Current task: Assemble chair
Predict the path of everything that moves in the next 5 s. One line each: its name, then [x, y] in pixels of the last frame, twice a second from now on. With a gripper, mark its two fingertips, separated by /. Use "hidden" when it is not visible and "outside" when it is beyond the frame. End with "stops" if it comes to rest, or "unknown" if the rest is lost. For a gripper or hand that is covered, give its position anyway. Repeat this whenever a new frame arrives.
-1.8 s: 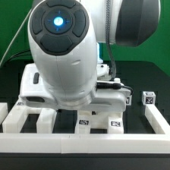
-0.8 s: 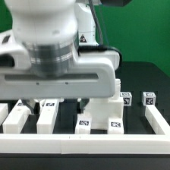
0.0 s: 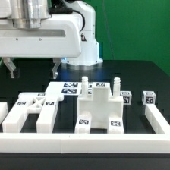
white chair backrest: [33, 111] [33, 111] [33, 111] [33, 111] [33, 111] [33, 111] [33, 111] [33, 110] [36, 89] [39, 73] [54, 70]
gripper: [18, 78]/[49, 78] [18, 85]/[47, 84] [24, 89]/[52, 88] [32, 101]/[60, 100] [34, 108]/[62, 107] [37, 111]/[58, 110] [42, 111]/[54, 110] [42, 111]/[54, 110] [45, 85]/[57, 85] [48, 75]/[60, 74] [69, 55]/[82, 55]

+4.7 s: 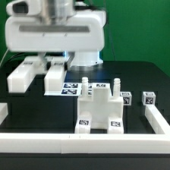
white chair backrest: [40, 72] [63, 68] [85, 65] [99, 66] [100, 72] [101, 79] [98, 85] [93, 87] [92, 90] stops
white chair seat with legs: [100, 109] [100, 109] [100, 109] [100, 109] [100, 109] [100, 109] [97, 109] [93, 109] stops
gripper: [52, 68]/[64, 68] [92, 53]/[105, 53] [109, 58]/[122, 59] [107, 64]/[121, 65] [111, 69]/[124, 70] [110, 76]/[123, 77] [110, 83]/[123, 84] [102, 83]/[130, 84] [100, 82]/[130, 83] [101, 66]/[131, 66] [101, 66]/[131, 67]

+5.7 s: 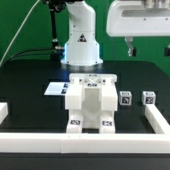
white tagged cube nut: [149, 98] [149, 98] [149, 98] [149, 98] [151, 98] [154, 99] [152, 89] [146, 63] [137, 56] [129, 55] [117, 59]
gripper: [135, 56]/[164, 56] [137, 62]/[165, 62] [144, 75]/[168, 76] [142, 88]/[166, 89] [143, 98]/[167, 99] [150, 99]/[160, 99] [150, 99]/[160, 99] [144, 67]/[155, 67] [133, 56]/[145, 56] [117, 53]/[129, 53] [111, 59]/[123, 59]

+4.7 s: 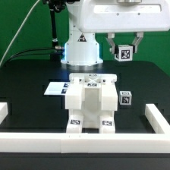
white tagged cube nut: [124, 53] [113, 62] [109, 69] [109, 73] [109, 75] [107, 76] [107, 76] [107, 76] [106, 76] [107, 76] [108, 76]
gripper: [117, 53]/[130, 53] [105, 62]/[118, 61] [102, 68]/[115, 68] [102, 73]/[114, 73] [102, 75]/[114, 75] [98, 76]/[116, 75] [92, 76]/[121, 75] [89, 71]/[119, 68] [93, 75]/[123, 73] [101, 75]/[114, 74] [101, 75]/[114, 74]

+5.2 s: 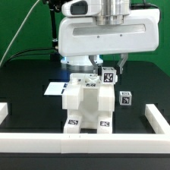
gripper: [101, 75]/[114, 74] [100, 74]/[113, 75] [100, 74]/[115, 76] [94, 74]/[122, 76] [95, 74]/[126, 73] [92, 77]/[115, 73] [98, 76]/[110, 75] [100, 75]/[114, 76] [100, 75]/[114, 76] [92, 75]/[123, 76] [95, 75]/[123, 74]

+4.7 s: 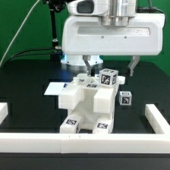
white chair backrest: [91, 91] [91, 91] [91, 91] [91, 91] [88, 91] [87, 91] [86, 91] [86, 91] [86, 91] [85, 91] [82, 91]
white chair seat with legs: [90, 109] [90, 109] [90, 109] [90, 109] [88, 109] [86, 110] [85, 110] [85, 110] [85, 110] [85, 110] [82, 110]
white tagged cube nut: [108, 78] [108, 78] [109, 78] [109, 78] [107, 78] [104, 78] [102, 78] [103, 78] [103, 78] [102, 78] [99, 78]
gripper: [94, 76]/[124, 76] [95, 76]/[120, 73] [98, 78]/[114, 75] [101, 77]/[112, 76] [100, 77]/[113, 77] [98, 77]/[111, 78] [100, 77]/[111, 79] [92, 76]/[117, 79] [88, 76]/[118, 76] [83, 78]/[112, 76] [91, 77]/[104, 77]

